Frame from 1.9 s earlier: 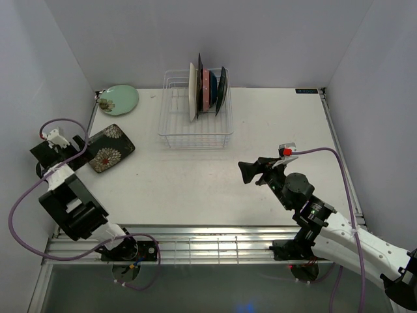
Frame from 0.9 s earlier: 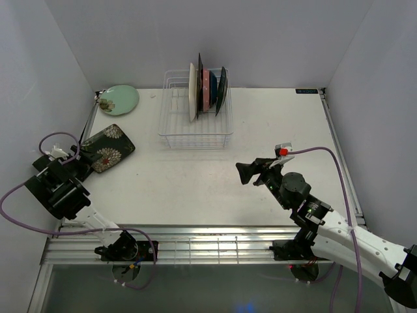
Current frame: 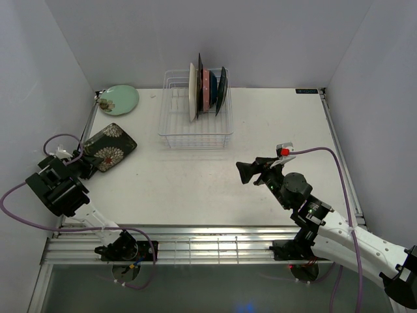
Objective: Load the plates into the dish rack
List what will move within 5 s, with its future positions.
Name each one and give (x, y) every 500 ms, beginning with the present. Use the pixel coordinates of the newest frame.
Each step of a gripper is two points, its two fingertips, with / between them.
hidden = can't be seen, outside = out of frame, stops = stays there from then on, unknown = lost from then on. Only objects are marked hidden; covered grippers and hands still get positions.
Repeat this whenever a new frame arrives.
black square floral plate: (109, 147) (114, 146) (117, 148) (119, 139) (124, 133) (142, 140) (161, 147) (170, 153) (173, 156) (176, 169) (180, 153)
robot's left gripper: (99, 165)/(102, 158) (104, 163)/(104, 163) (105, 163)/(105, 163) (104, 155)/(104, 155) (103, 146)/(103, 146) (126, 142)/(126, 142) (141, 148)/(141, 148) (147, 155)/(147, 155) (149, 156)/(150, 157) (151, 147)/(153, 154) (135, 126)/(146, 144)
robot's right gripper: (237, 162)/(255, 158) (237, 162)/(255, 158) (236, 163)/(254, 158) (231, 166)/(249, 160) (212, 170)/(227, 161) (191, 160)/(204, 151) (182, 155)/(196, 148) (182, 152)/(187, 149) (186, 150)/(187, 150) (190, 163)/(191, 162) (193, 147)/(195, 147)

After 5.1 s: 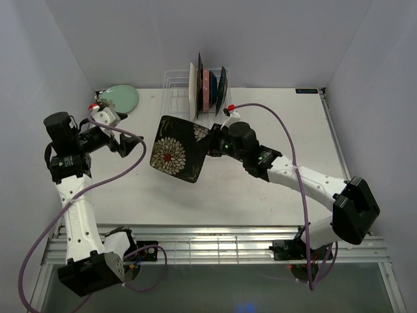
black square floral plate: (180, 149) (189, 105) (183, 104) (186, 113) (189, 112) (191, 113) (196, 113) (195, 97) (189, 79) (181, 79) (173, 78)
robot's left gripper: (127, 115)/(143, 136) (123, 103)/(140, 128) (153, 110)/(161, 132) (179, 114)/(181, 130) (185, 123)/(185, 127) (187, 124)/(187, 126) (193, 123)/(193, 126) (194, 111)/(195, 114) (182, 85)/(185, 87) (166, 79)/(169, 80) (174, 81)/(177, 82)
robot's right gripper: (195, 143)/(197, 143) (206, 104)/(207, 105) (201, 104)/(202, 105) (205, 115)/(206, 116) (207, 113)/(208, 115) (207, 111)/(209, 114) (206, 101)/(217, 114) (224, 103)/(232, 114) (232, 120)/(240, 130) (234, 129)/(242, 139) (234, 131)/(243, 141)

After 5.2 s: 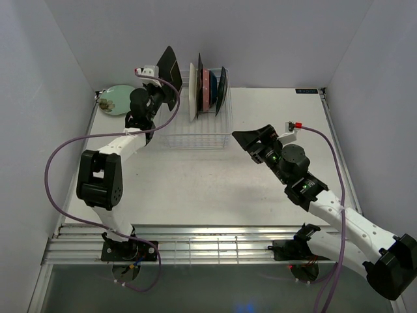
black square floral plate: (169, 78) (169, 85) (170, 90) (170, 88) (172, 86) (174, 84) (178, 89) (182, 89) (182, 88) (184, 90) (185, 91)
robot's left gripper: (172, 81)/(175, 81) (172, 92)/(174, 92) (172, 94)/(175, 94) (173, 93)/(175, 94) (175, 88)/(177, 88) (177, 88)/(179, 89) (182, 94)/(184, 94) (185, 93)/(187, 94) (185, 93)/(188, 94) (186, 94)/(190, 96) (178, 93)/(189, 96)

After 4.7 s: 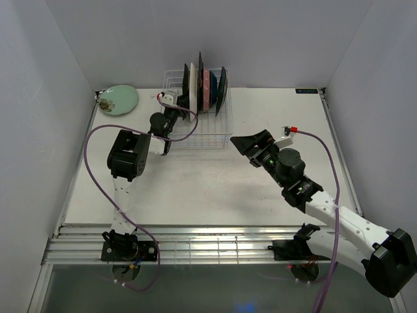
light green round plate: (119, 100) (119, 100) (119, 100) (119, 100) (119, 100) (119, 100) (118, 99) (119, 100) (120, 99) (129, 94) (138, 88)
robot's left gripper: (186, 95)/(191, 96) (175, 86)/(189, 91) (145, 77)/(165, 82) (124, 87)/(143, 97) (116, 91)/(133, 102) (116, 103)/(128, 116) (115, 98)/(124, 110) (122, 107)/(122, 107) (125, 107)/(126, 107) (124, 86)/(125, 86) (138, 87)/(139, 88)
robot's right gripper: (232, 138)/(241, 147) (233, 137)/(242, 146) (233, 139)/(242, 148) (232, 147)/(243, 151) (238, 163)/(251, 159) (245, 171)/(259, 165) (245, 173)/(259, 167) (245, 173)/(258, 167) (243, 174)/(256, 168) stops

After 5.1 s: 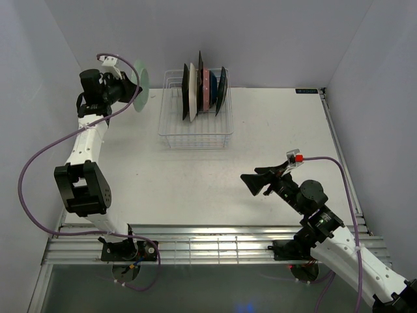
light green round plate: (139, 87) (143, 76) (149, 80) (155, 89) (157, 87) (159, 78) (164, 79) (169, 89) (174, 90) (179, 90) (182, 91)
robot's left gripper: (139, 87)/(140, 87) (137, 65)/(138, 65) (144, 80)/(145, 80) (153, 89)/(153, 89) (153, 86)/(154, 86) (154, 76)/(154, 76) (160, 75)/(160, 75) (165, 84)/(165, 84) (175, 90)/(176, 90) (179, 90)/(179, 90) (180, 93)/(186, 94)

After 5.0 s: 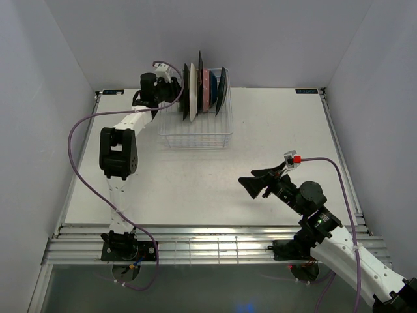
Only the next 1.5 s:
robot's left gripper: (180, 92)/(186, 93) (166, 95)/(182, 97) (151, 106)/(167, 109) (137, 138)/(156, 143)
robot's right gripper: (239, 178)/(250, 171) (240, 178)/(252, 171) (249, 173)/(265, 169) (252, 170)/(270, 168)

